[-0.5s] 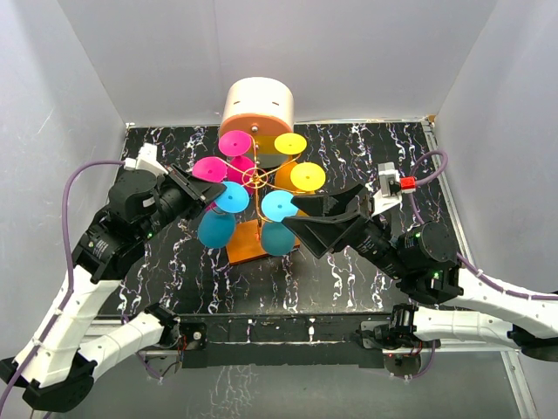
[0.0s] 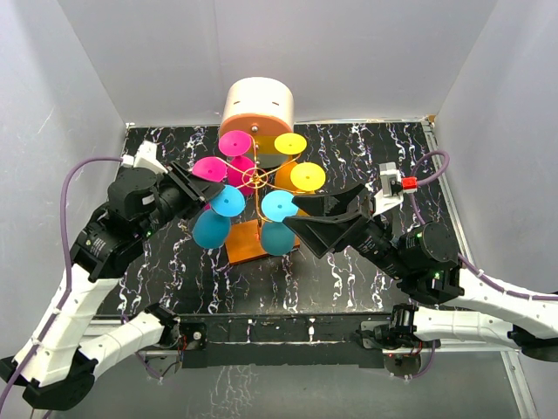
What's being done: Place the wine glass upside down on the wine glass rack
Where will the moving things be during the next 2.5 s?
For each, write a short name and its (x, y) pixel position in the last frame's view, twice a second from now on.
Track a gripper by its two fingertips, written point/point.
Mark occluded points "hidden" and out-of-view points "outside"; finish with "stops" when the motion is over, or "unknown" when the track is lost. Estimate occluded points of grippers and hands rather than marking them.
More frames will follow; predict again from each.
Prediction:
blue plastic wine glass: (218, 218) (219, 220) (229, 220) stops
robot's left gripper: (218, 189)/(222, 185) (228, 187)/(235, 182) (222, 184)/(234, 180) (218, 174)/(235, 171) (162, 176)/(199, 177) (111, 194)/(153, 190)
robot's right gripper: (287, 215)/(294, 197) (287, 215)/(294, 197) (291, 216)/(298, 198) (293, 210)/(302, 195) (332, 195)/(353, 194) (405, 187)/(428, 195)

